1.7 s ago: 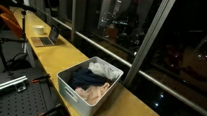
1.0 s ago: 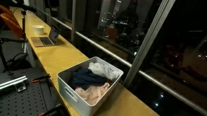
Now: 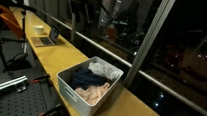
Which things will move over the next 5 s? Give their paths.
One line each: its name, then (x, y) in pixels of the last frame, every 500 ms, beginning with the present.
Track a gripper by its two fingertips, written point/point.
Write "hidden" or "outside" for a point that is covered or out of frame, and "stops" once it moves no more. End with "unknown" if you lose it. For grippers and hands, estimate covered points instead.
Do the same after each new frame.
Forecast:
white cloth: (103, 71) (103, 71) (103, 71) (103, 71) (103, 73) (102, 73) (98, 57) (84, 29) (67, 8) hidden hidden
navy blue cloth: (87, 79) (87, 79) (87, 79) (87, 79) (87, 80) (86, 80) (87, 76) (83, 64) (68, 47) (47, 27) (45, 22)
brown plush animal: hidden hidden hidden hidden hidden hidden (105, 70) (101, 64) (106, 76) (105, 79) (105, 79)
gripper: (89, 28)/(79, 23) (108, 43)/(97, 39) (114, 56)/(105, 51) (110, 68)/(103, 62) (103, 80)/(97, 73) (102, 78)/(99, 74) (100, 59)/(98, 57) (87, 31)/(85, 29) (66, 3)/(63, 1) outside outside

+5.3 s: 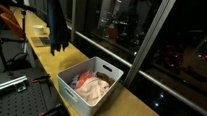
white cloth: hidden (72, 1) (70, 10) (68, 35) (67, 60) stops
navy blue cloth: (58, 26) (65, 32) (70, 43) (68, 57) (67, 61) stops
peach cloth: (93, 90) (93, 90) (93, 90) (93, 90) (93, 90) (93, 90) (93, 90) (93, 90) (93, 91) (92, 87) (91, 81)
pink and orange cloth: (85, 80) (85, 80) (85, 80) (85, 80) (85, 80) (85, 80) (85, 80) (85, 80) (85, 83) (85, 80) (85, 73)
gripper: outside outside (72, 6)/(69, 4) (76, 10)/(68, 7) (88, 15)/(77, 11) (96, 42)/(84, 39) (98, 67)/(86, 62) (97, 80)/(87, 75) (97, 89)/(88, 84) (95, 88)/(91, 85) (92, 81)/(91, 80)

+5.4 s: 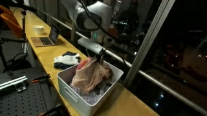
peach cloth: (91, 75) (94, 45) (80, 19) (62, 11) (63, 17) (65, 34) (65, 54) (65, 60) stops
pink and orange cloth: (84, 67) (83, 40) (67, 14) (51, 5) (52, 11) (54, 30) (55, 52) (55, 58) stops
brown plush animal: (106, 75) (104, 80) stops
gripper: (94, 64)/(93, 63) (96, 34)/(94, 34) (80, 6)/(79, 6) outside (65, 8)/(63, 8) (67, 12)/(62, 10) (83, 19)/(72, 16) (104, 38)/(92, 34) (112, 57)/(101, 53) (115, 67)/(104, 63) (112, 76)/(102, 71)

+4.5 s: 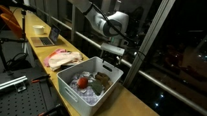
brown plush animal: (103, 80) (103, 80) (103, 81) (104, 74) (104, 66) (100, 52) (84, 31) (67, 28) (60, 42) (53, 55) (53, 55)
gripper: (115, 67)/(104, 63) (112, 75)/(102, 71) (109, 82)/(99, 78) (105, 81)/(99, 79) (104, 74)/(102, 73) (105, 52)/(104, 51) (85, 28)/(84, 27) (70, 26)/(68, 25) (66, 35)/(60, 33) (76, 50)/(66, 46) (89, 66)/(79, 61)

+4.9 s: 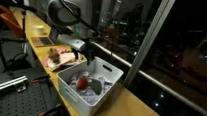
red plush radish with green leaf: (89, 85) (89, 85) (89, 86) (90, 85) (91, 85) (92, 83) (93, 75) (92, 50) (82, 20) hidden hidden
lilac checkered cloth: (89, 89) (89, 89) (89, 89) (88, 89) (88, 89) (89, 89) (90, 86) (94, 70) (89, 45) (69, 26) (59, 27)
gripper: (88, 64)/(77, 59) (94, 75)/(83, 69) (97, 86)/(87, 80) (100, 90)/(92, 84) (100, 92)/(93, 86) (98, 90)/(96, 88) (98, 79)/(98, 79) (101, 56)/(101, 56) (92, 25)/(92, 25) (71, 0)/(71, 0) (58, 6)/(58, 6)

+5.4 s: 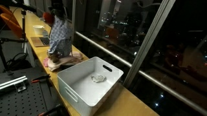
red plush radish with green leaf: (54, 17) (58, 50) (59, 53) stops
lilac checkered cloth: (60, 38) (58, 59) stops
gripper: (62, 21)/(61, 21) (66, 25)/(58, 24) (82, 23)/(70, 21) (102, 36)/(89, 32) (107, 51)/(96, 46) (111, 63)/(101, 58) (108, 73)/(99, 67) (106, 79)/(97, 74) (104, 83)/(95, 78) (104, 81)/(98, 78) (102, 80)/(101, 80)

